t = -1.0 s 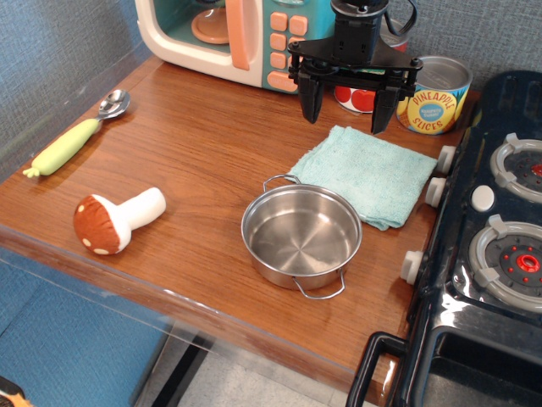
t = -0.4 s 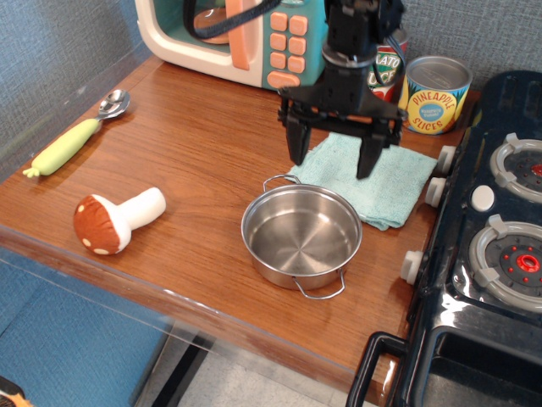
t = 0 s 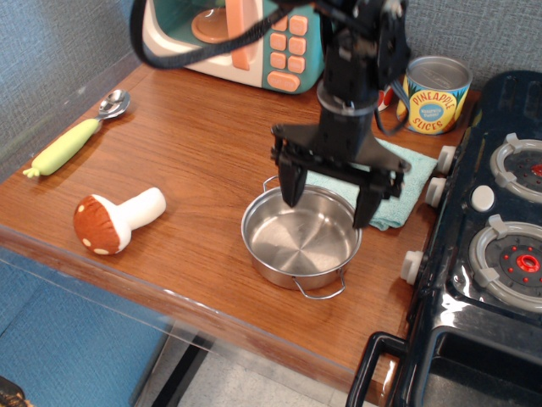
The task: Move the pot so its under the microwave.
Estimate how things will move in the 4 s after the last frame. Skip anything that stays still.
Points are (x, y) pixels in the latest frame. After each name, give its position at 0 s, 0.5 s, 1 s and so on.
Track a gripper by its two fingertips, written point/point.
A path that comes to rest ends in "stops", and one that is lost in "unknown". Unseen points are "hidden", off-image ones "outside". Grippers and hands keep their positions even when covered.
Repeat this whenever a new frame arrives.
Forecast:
small steel pot: (302, 237) (302, 237) (302, 237) (300, 219) (299, 145) (245, 123) (191, 100) (180, 114) (179, 117)
black robot gripper: (290, 206)/(359, 228) (311, 238)/(380, 263) (328, 253)/(376, 273) (341, 238)/(359, 245) (342, 149)/(355, 153) (285, 123)/(297, 127) (229, 97)/(240, 100) (218, 116)/(233, 121) (211, 106)/(251, 104)

